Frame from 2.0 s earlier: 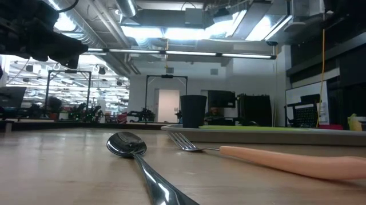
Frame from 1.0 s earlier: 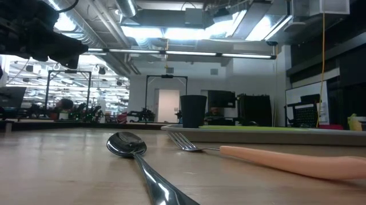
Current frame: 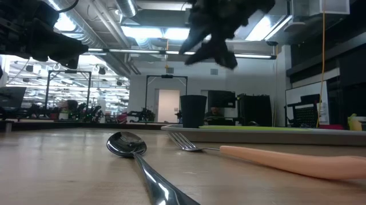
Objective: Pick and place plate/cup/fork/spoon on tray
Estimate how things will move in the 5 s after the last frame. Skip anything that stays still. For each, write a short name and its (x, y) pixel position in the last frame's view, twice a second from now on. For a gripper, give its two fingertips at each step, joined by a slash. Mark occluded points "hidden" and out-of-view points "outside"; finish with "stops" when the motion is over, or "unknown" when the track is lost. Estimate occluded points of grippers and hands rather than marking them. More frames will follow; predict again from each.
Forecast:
fork with peach handle: (270, 157) (270, 157) (270, 157) (270, 157) (270, 157) (274, 156) (278, 154) (283, 153) (257, 96) (233, 56) (258, 56)
robot's right gripper: (177, 54)/(183, 63) (152, 76)/(159, 87) (164, 61)/(174, 74) (208, 104)/(219, 110) (201, 141)/(214, 146) (226, 170)/(238, 172) (240, 175)/(250, 174) (249, 174)/(252, 173) (222, 121)/(226, 123) (225, 57)/(227, 57) (235, 57)/(237, 58)

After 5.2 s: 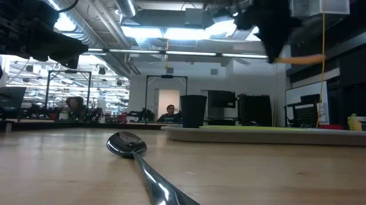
fork with peach handle: (279, 60) (319, 103) (336, 124) (337, 125) (332, 125) (330, 126) (328, 127) (328, 126) (330, 125) (332, 124) (334, 124)
robot's right gripper: (270, 67)/(272, 67) (315, 121)/(318, 120) (323, 134)/(329, 133) (325, 135)/(331, 133) (317, 136)/(324, 134) (318, 136)/(324, 135) (314, 136)/(320, 135) (314, 137)/(321, 136) (318, 135)/(324, 134) (321, 134)/(327, 133) (321, 134)/(327, 133)

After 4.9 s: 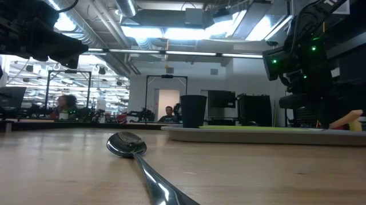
robot's right gripper: (322, 134)/(328, 133) (320, 134)/(326, 133) (318, 134)/(324, 132) (318, 134)/(328, 131) (314, 135)/(324, 133) (316, 137)/(328, 135) (321, 138)/(329, 137) (327, 144)/(335, 143) (330, 143)/(338, 141) (275, 100)/(282, 100) (213, 71)/(219, 75)

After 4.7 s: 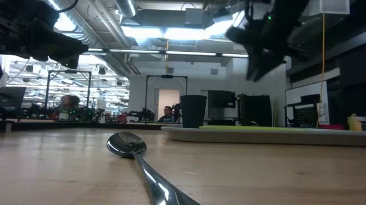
metal spoon: (150, 171) (150, 171) (150, 171) (150, 171) (150, 171) (143, 171) (146, 171) (146, 171) (153, 170) (191, 167) (217, 147)
robot's right gripper: (246, 84)/(252, 85) (189, 76)/(195, 82) (136, 55)/(147, 61) (99, 112)/(117, 120) (116, 138)/(137, 145) (127, 157)/(149, 163) (123, 165)/(145, 170) (134, 189)/(156, 192) (144, 190)/(163, 192) (175, 190)/(177, 190) (191, 134)/(192, 134)

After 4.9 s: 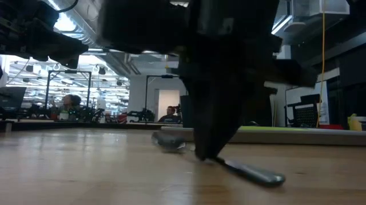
metal spoon: (217, 159) (219, 95) (228, 47) (266, 67) (311, 101) (302, 125) hidden hidden hidden hidden hidden
robot's right gripper: (190, 156)/(191, 156) (211, 86)/(211, 86) (212, 54)/(212, 54) (263, 68)/(263, 68) (308, 107)/(308, 107) (317, 117)/(317, 117) (306, 119)/(306, 119) (301, 117)/(302, 117) (298, 117)/(298, 117) (316, 121)/(315, 121) (297, 108)/(297, 108)

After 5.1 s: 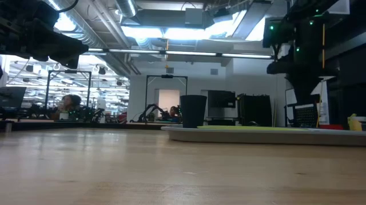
robot's right gripper: (297, 109)/(297, 109) (299, 124)/(300, 124) (292, 123)/(293, 123) (296, 124)/(299, 125) (297, 131)/(305, 132) (294, 137)/(302, 137) (298, 143)/(306, 144) (299, 144)/(306, 144) (306, 144)/(306, 144) (308, 139)/(309, 139) (289, 122)/(290, 122)

